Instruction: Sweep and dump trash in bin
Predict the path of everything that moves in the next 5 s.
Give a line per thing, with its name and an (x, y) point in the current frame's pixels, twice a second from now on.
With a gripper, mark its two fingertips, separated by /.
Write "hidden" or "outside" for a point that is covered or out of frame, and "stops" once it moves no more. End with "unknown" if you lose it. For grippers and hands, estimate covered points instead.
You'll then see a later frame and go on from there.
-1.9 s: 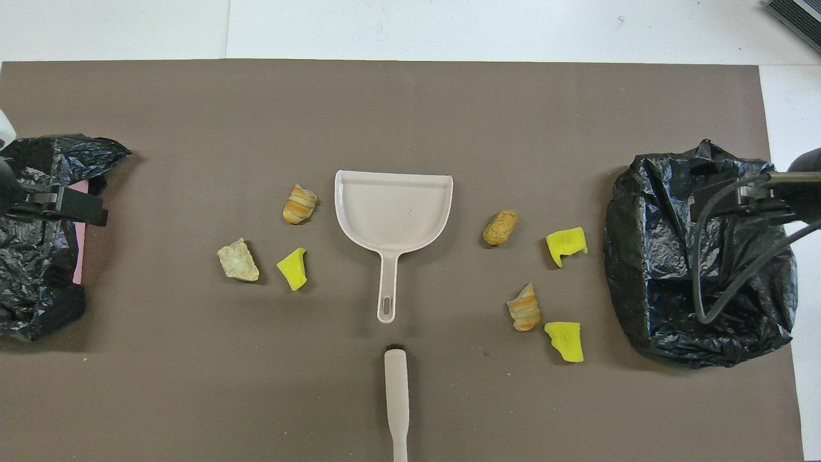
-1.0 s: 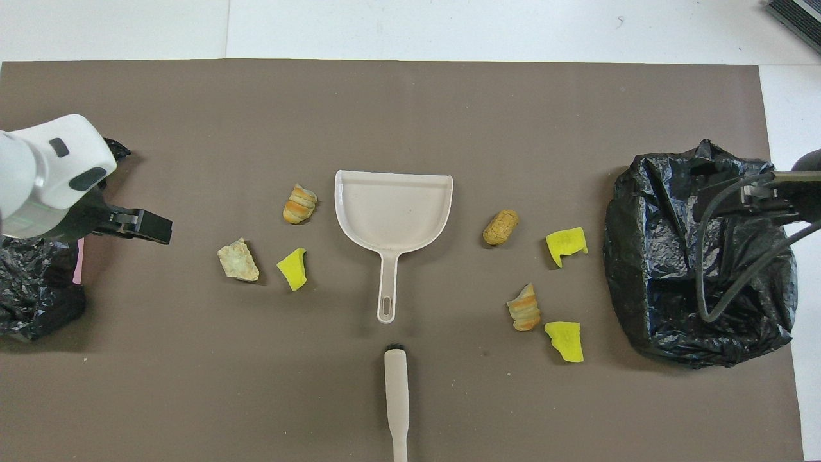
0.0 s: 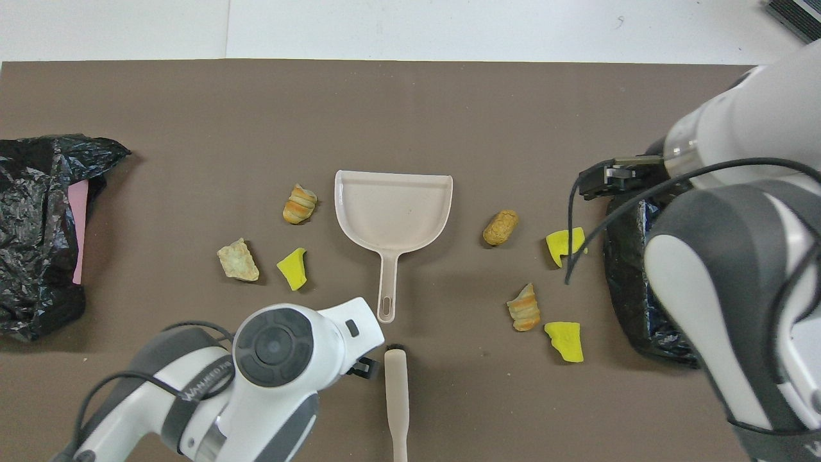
beige dustpan: (393, 226) (393, 226) (393, 226) (393, 226) (393, 226) (394, 226) (402, 226) (413, 214) (413, 224) (413, 232) (410, 242)
beige hand brush: (398, 409) (398, 409) (398, 409) (398, 409) (396, 410) (385, 411) (353, 408) (298, 359) (228, 306) (193, 288) (194, 279)
robot's left gripper: (360, 362)/(310, 347) (414, 441)/(363, 427) outside/(372, 454) (424, 461)/(380, 452) (414, 455)/(391, 451) (390, 441)/(376, 440) (360, 430)/(346, 431) (312, 382)/(297, 384) (239, 329)/(225, 332) (192, 309)/(178, 312) (205, 303)/(191, 305)
robot's right gripper: (650, 193)/(586, 192) (563, 202)/(506, 200) (500, 228)/(448, 226) (418, 256)/(369, 254) (409, 262)/(367, 261) (405, 268)/(381, 267) (409, 266)/(392, 266) (441, 250)/(424, 256) (469, 241)/(458, 255) (471, 232)/(465, 248) (462, 235)/(459, 251)

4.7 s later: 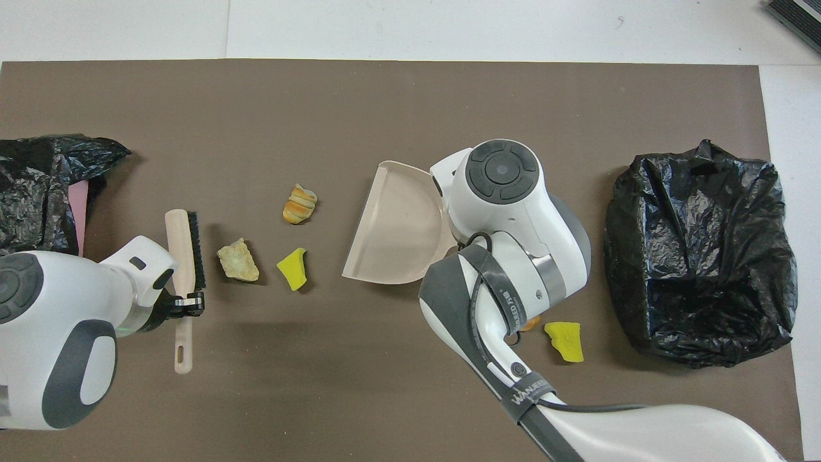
beige dustpan: (413, 235) (408, 246) (404, 252) (403, 256) (404, 258) (407, 262) (414, 269) (419, 272) stops
beige hand brush: (183, 284) (200, 276) (257, 279) (302, 275) (307, 255) (278, 245) (276, 264) (323, 286) (301, 255) (269, 230) (304, 252)
striped bread piece: (300, 204) (300, 204) (303, 204) (307, 203) (312, 203) (313, 204) (314, 204) (316, 204) (316, 204) (318, 204) (344, 213)
pale bread piece: (237, 261) (237, 261) (286, 266) (326, 268) (337, 269) (330, 272) (334, 274) (354, 273) hidden hidden hidden
yellow sponge piece: (293, 268) (293, 268) (319, 275) (336, 284) (340, 293) (342, 298) (351, 302) (379, 306) (399, 308) stops
robot's left gripper: (194, 309)/(181, 311) (212, 300)/(198, 302) (267, 299)/(254, 301) (321, 306)/(309, 308) (331, 283)/(318, 285) (278, 265)/(266, 268) (279, 287)/(267, 289) (353, 325)/(340, 326) (306, 281)/(293, 283) (267, 250)/(254, 250) (295, 275)/(284, 271)
robot's right gripper: (470, 232)/(465, 249) (460, 236)/(458, 253) (453, 244)/(453, 260) (454, 244)/(455, 260) (452, 240)/(455, 257) (455, 247)/(458, 263) (464, 255)/(465, 272) (468, 260)/(469, 277) (469, 261)/(469, 278) (470, 272)/(468, 288) (470, 276)/(468, 293)

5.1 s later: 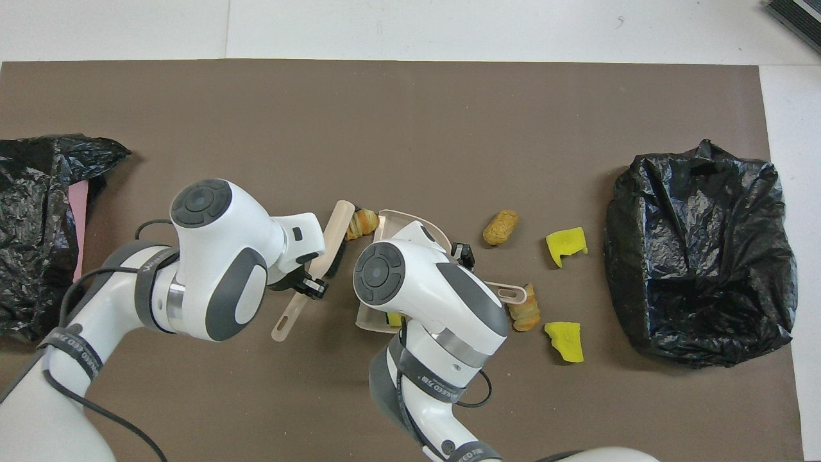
beige dustpan: (419, 276) (419, 276) (419, 276) (419, 276) (419, 276) (425, 271) (478, 260) (596, 246) (712, 233) (769, 239) (770, 239)
beige hand brush: (321, 264) (324, 287) (291, 257) (343, 290) (338, 289) (311, 276) (308, 285) (345, 333) (367, 374) (368, 386) (367, 388)
striped bread piece: (361, 223) (379, 231) (377, 233) (390, 235) hidden hidden hidden (604, 222) (704, 211) (756, 218) (759, 218)
pale bread piece: hidden hidden hidden hidden hidden hidden hidden (612, 263) (712, 251) (774, 253) (773, 253)
yellow sponge piece: (396, 308) (401, 309) (402, 309) (402, 310) (399, 313) (399, 310) (451, 300) (570, 296) (689, 284) (752, 290) (749, 284)
robot's left gripper: (311, 289)/(300, 284) (318, 318)/(308, 312) (280, 287)/(270, 282) (332, 314)/(322, 309) (343, 325)/(331, 321) (312, 303)/(300, 301) (315, 310)/(301, 311) (357, 355)/(343, 357) (383, 408)/(369, 411) (388, 387)/(350, 396) (352, 308)/(303, 321)
robot's right gripper: (470, 276)/(468, 293) (472, 277)/(469, 293) (472, 277)/(469, 294) (472, 277)/(469, 294) (472, 277)/(469, 294) (474, 274)/(470, 291) (533, 270)/(527, 288) (668, 254)/(664, 274) (790, 236)/(787, 257) outside outside

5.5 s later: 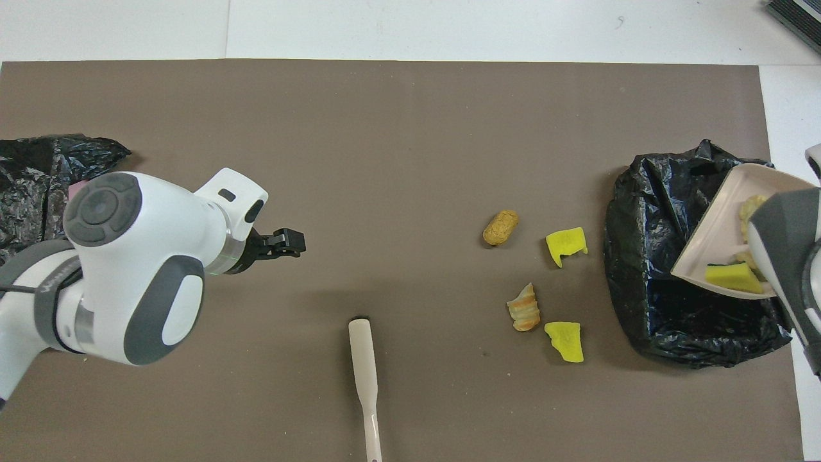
beige dustpan: (762, 236) (757, 236) (763, 231) (760, 219) (702, 198) (588, 165) (459, 178) (392, 198) (349, 213) stops
striped bread piece: (754, 216) (714, 194) (674, 201) (672, 201) hidden hidden (672, 201) stops
pale bread piece: (761, 253) (714, 234) (659, 236) (660, 248) (661, 253) hidden (661, 253) stops
yellow sponge piece: (734, 276) (705, 258) (677, 290) (676, 297) stops
robot's left gripper: (296, 250)/(245, 263) (217, 227)/(162, 233) (150, 218)/(84, 220) (143, 225)/(76, 225) (140, 224)/(72, 225) (134, 224)/(66, 224) (125, 218)/(56, 220) (122, 217)/(53, 219) (119, 217)/(50, 219) stops
robot's right gripper: outside outside outside outside (802, 224)/(786, 242) (639, 214)/(619, 225) (486, 228)/(467, 232) (386, 242)/(368, 243) (357, 262)/(340, 262) (368, 258)/(332, 257) (371, 288)/(322, 288)

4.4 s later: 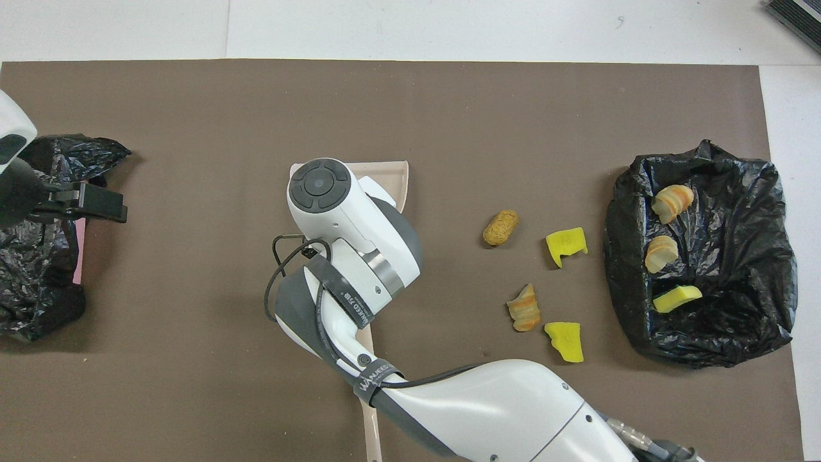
beige dustpan: (349, 217) (349, 217) (349, 217) (349, 217) (349, 217) (349, 217) (349, 217) (352, 204) (357, 203) (360, 215) (365, 241)
beige hand brush: (367, 388) (367, 388) (367, 388) (367, 388) (367, 388) (372, 389) (390, 395) (477, 379) (532, 387) (562, 398) (565, 390)
robot's left gripper: (119, 213)/(50, 215) (119, 212)/(50, 213) (126, 208)/(58, 209) (178, 202)/(115, 198) (248, 205)/(190, 199) (341, 237)/(291, 231) (369, 282)/(327, 275) (349, 271)/(332, 268) (316, 262)/(301, 253) (304, 270)/(292, 258) (288, 281)/(281, 265)
robot's right gripper: (366, 259)/(335, 259) (371, 278)/(323, 277) (384, 381)/(330, 387) (398, 444)/(347, 451) (393, 448)/(350, 451) (381, 449)/(364, 450) (383, 460)/(368, 458) (461, 437)/(447, 431) (512, 436)/(499, 428) (545, 458)/(531, 449) (551, 459)/(538, 450)

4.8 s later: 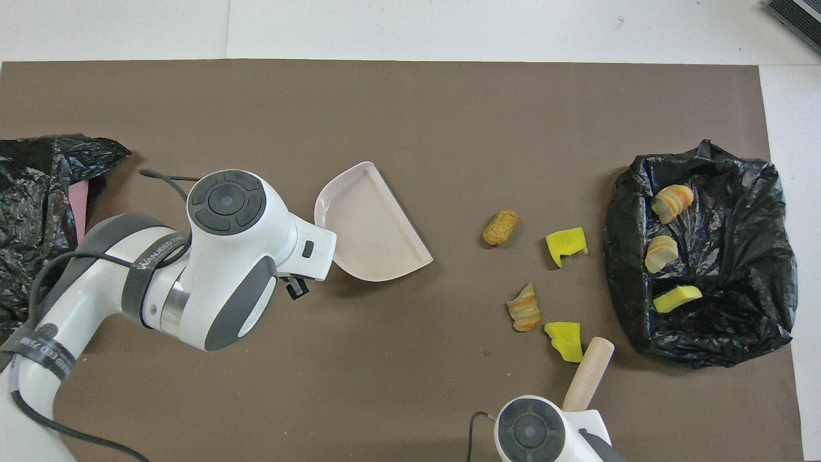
beige dustpan: (362, 231) (370, 258) (379, 274) (387, 274) (389, 269) (390, 261) (392, 253) (394, 252) (397, 255) (399, 258) (392, 253)
beige hand brush: (573, 406) (551, 365) (515, 326) (459, 317) (440, 312) (501, 283) (582, 253) (592, 252) (543, 277) (477, 299) (442, 307)
brown nugget: (500, 227) (500, 227) (498, 226) (496, 225) (495, 226) (495, 226) (495, 226) (495, 226) (488, 228) (439, 234) (411, 229)
notched yellow sponge piece: (566, 245) (566, 245) (566, 245) (566, 245) (566, 245) (566, 245) hidden (554, 249) (513, 263) (447, 276) (414, 272)
striped bread piece: (523, 308) (504, 295) (484, 287) (439, 293) (407, 298) (408, 290) (409, 283) (410, 281) (413, 284) (405, 282) (386, 272)
yellow sponge piece: (564, 341) (543, 309) (509, 273) (446, 257) (404, 255) (401, 247) (401, 239) (402, 237) (404, 240) (397, 242) (385, 234)
robot's left gripper: (294, 274)/(285, 259) (288, 298)/(283, 281) (311, 304)/(307, 287) (319, 302)/(315, 285) (322, 296)/(319, 279) (317, 289)/(314, 272) (321, 280)/(317, 263) (323, 280)/(319, 264) stops
robot's right gripper: outside/(540, 453) (535, 430)/(522, 422) (506, 359)/(493, 353) (460, 366)/(446, 362) (431, 376)/(416, 375) (525, 339)/(509, 342) (617, 289)/(601, 291) (626, 289)/(611, 292) (564, 318)/(549, 320) (490, 349)/(476, 350) (457, 362)/(443, 364)

